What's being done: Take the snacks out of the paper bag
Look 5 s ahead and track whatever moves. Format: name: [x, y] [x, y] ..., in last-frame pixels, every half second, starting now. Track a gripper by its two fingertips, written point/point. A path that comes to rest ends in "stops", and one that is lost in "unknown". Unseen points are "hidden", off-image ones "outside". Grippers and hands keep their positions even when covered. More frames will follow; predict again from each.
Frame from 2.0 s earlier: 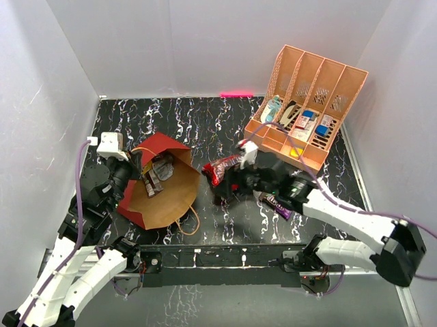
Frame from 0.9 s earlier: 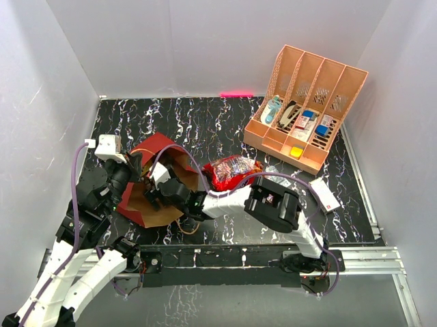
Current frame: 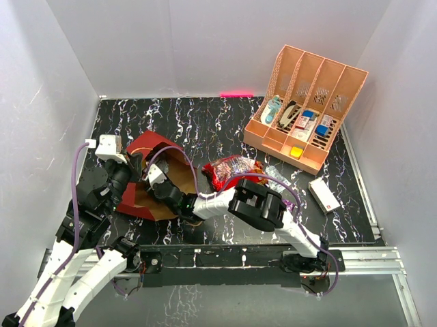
brown snack packet: hidden hidden [157, 184] hidden hidden [154, 176] [157, 176] [160, 176] [172, 173] [224, 196] hidden
robot's right gripper: [151, 186]/[158, 181] [155, 183]/[160, 178] [161, 182]/[165, 179] [147, 189]/[161, 177] [155, 189]/[162, 182] [162, 187]/[167, 183] [164, 184]/[168, 181] [167, 181]/[171, 178] [180, 177]/[183, 175] [232, 202]/[236, 201] [256, 207]/[260, 207]

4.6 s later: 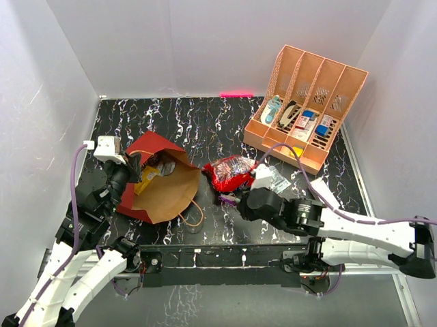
red paper bag: [158, 179] [156, 181] [156, 182] [156, 184] [154, 184] stops
brown snack packet: [231, 200] hidden hidden [264, 212] stops
silver snack packet: [166, 167] [165, 170] [165, 171] [165, 173] [164, 173] [163, 173] hidden hidden hidden hidden [166, 189]
robot's left gripper: [140, 153]/[140, 153] [138, 158]/[138, 158] [136, 162]/[136, 162] [136, 172]/[136, 172] [135, 168]/[135, 168] [129, 162]/[129, 162] [129, 160]/[129, 160] stops
robot's right gripper: [238, 205]/[242, 204] [257, 207]/[260, 207] [263, 203]/[267, 203] [259, 207]/[271, 208] [226, 192]/[239, 188] [174, 202]/[182, 190] [166, 191]/[167, 177] [169, 182]/[164, 171] [164, 169]/[164, 168] [164, 169]/[164, 168] [167, 186]/[167, 185]

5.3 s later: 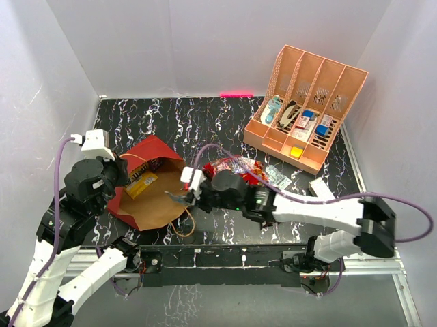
red paper bag: [151, 184] [152, 184] [151, 184] [151, 184] [151, 184] [150, 185] [150, 185] [148, 185] [144, 187] [142, 191] [142, 193]
silver snack packet: [178, 198] [252, 166] [266, 169] [275, 174] [284, 179] [287, 179] stops
yellow snack packet: [141, 185] [141, 185] [141, 185] [141, 185] [141, 185] [141, 186] [141, 186] [140, 188] [137, 190] [136, 191] hidden
robot's left gripper: [126, 159]/[126, 159] [124, 159]/[124, 159] [124, 158]/[124, 158] [123, 158]/[123, 158] [123, 158]/[123, 158] [122, 158]/[122, 158] [125, 159]/[125, 159] [130, 159]/[130, 159] [130, 162]/[130, 162] [123, 174]/[123, 174] [127, 171]/[127, 171]
robot's right gripper: [185, 198]/[186, 197] [256, 166]/[256, 166] [295, 158]/[295, 158] [287, 171]/[288, 171] [274, 162]/[292, 162] [249, 158]/[266, 155] [173, 193]/[187, 177] [143, 189]/[154, 173] [151, 174]/[158, 164] [157, 188]/[155, 171] [144, 200]/[136, 186]

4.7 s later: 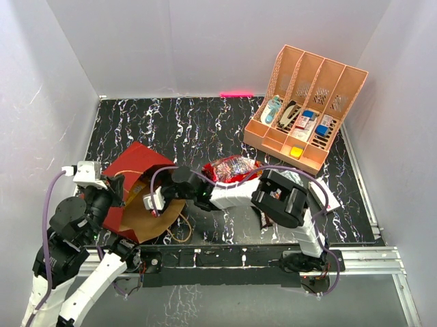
red paper bag: [141, 193] [142, 193] [142, 190] [143, 188] [146, 185] [147, 184] [149, 185] stops
yellow snack packet: [135, 192] hidden hidden hidden [147, 184] [155, 196] [195, 169] hidden [285, 196] [283, 196] [281, 197]
robot's left gripper: [123, 174]/[123, 174] [127, 170]/[127, 170] [128, 168]/[128, 168] [128, 170]/[128, 170] [127, 172]/[127, 172] [128, 169]/[128, 169] stops
robot's right gripper: [150, 192]/[146, 176] [139, 198]/[131, 185] [129, 190]/[122, 181] [133, 177]/[133, 177] [157, 171]/[157, 170] [158, 190]/[158, 190] [205, 178]/[206, 177] [269, 148]/[270, 148] [288, 188]/[288, 188] [281, 195]/[284, 195] [267, 177]/[285, 179]

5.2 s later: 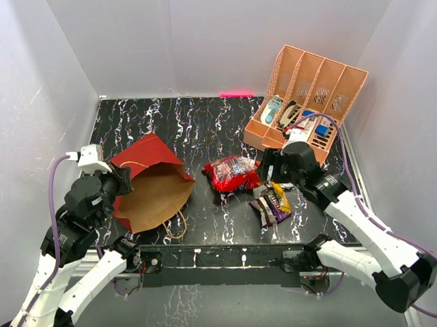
yellow M&M's packet: hidden hidden hidden hidden hidden hidden hidden hidden hidden [182, 189] [233, 179]
robot's left gripper: [129, 167]/[129, 167] [129, 167]/[129, 167] [129, 167]/[129, 167] [130, 167]/[130, 167] [131, 168]/[131, 168] [137, 170]/[137, 170] [137, 171]/[137, 171] [132, 170]/[132, 170] [130, 168]/[130, 168] stops
robot's right gripper: [258, 170]/[275, 170] [196, 182]/[210, 171] [159, 214]/[163, 193] [151, 191]/[149, 172] [136, 186]/[131, 170] [131, 180]/[127, 164] [132, 169]/[131, 165] [138, 170]/[138, 167] [148, 181]/[148, 177] [175, 191]/[176, 186] [236, 190]/[240, 187]

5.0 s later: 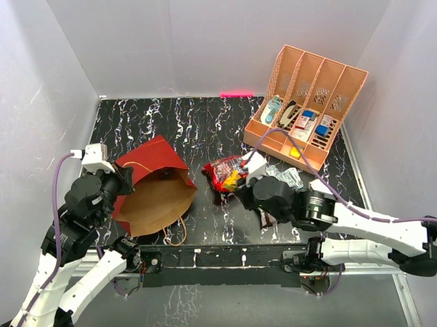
red paper bag: [153, 187] [153, 187] [154, 186] [154, 186] [154, 186] [154, 186] [154, 186] [152, 186] [147, 186] [141, 188] [136, 186]
yellow M&M's packet: [233, 179] [256, 187] hidden [267, 203] [267, 203] [267, 202] [266, 200] hidden [266, 200] stops
robot's right gripper: [237, 190]/[241, 187] [259, 198]/[264, 198] [266, 193]/[271, 192] [267, 195]/[273, 195] [259, 192]/[278, 192] [245, 184]/[267, 182] [189, 202]/[208, 186] [147, 195]/[166, 179] [147, 174]/[166, 163] [140, 180]/[153, 166] [139, 170]/[147, 162]

